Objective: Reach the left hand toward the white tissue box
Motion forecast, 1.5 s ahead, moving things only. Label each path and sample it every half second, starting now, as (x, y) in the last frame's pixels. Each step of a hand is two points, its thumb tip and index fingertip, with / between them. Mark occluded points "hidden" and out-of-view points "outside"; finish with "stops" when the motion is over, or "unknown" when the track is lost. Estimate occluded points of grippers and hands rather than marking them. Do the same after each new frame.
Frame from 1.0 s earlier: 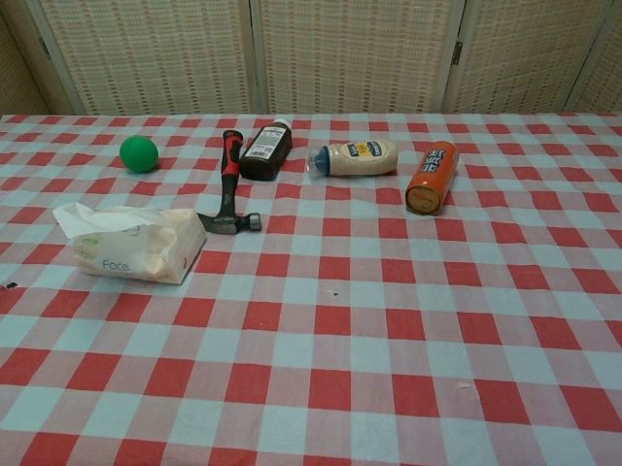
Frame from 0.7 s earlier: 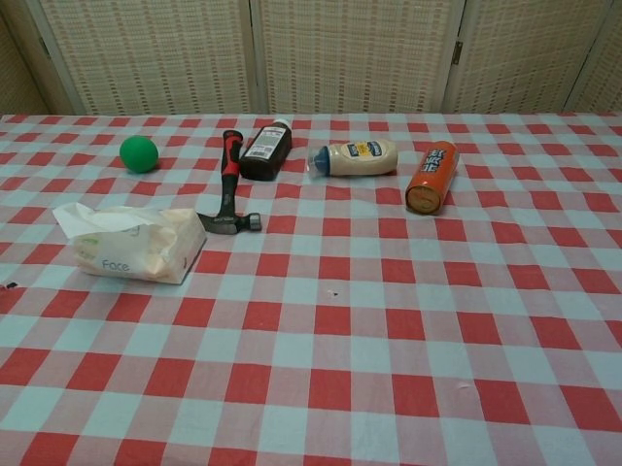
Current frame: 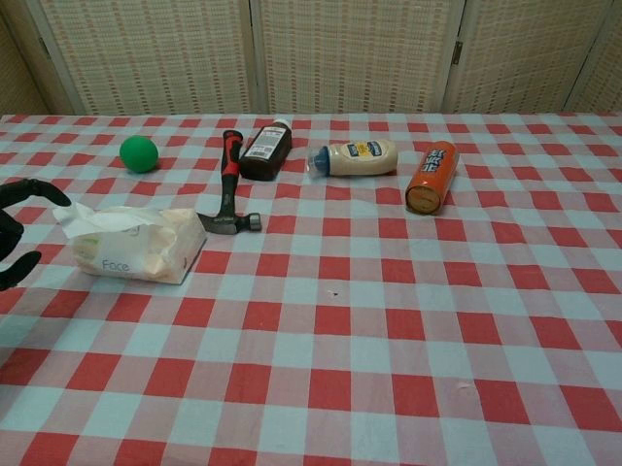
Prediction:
white tissue sheet: (101, 218) (103, 219) (105, 216) (41, 233)
left robot hand: (38, 255)/(68, 203) (83, 250)/(104, 210) (81, 217)/(83, 207) outside

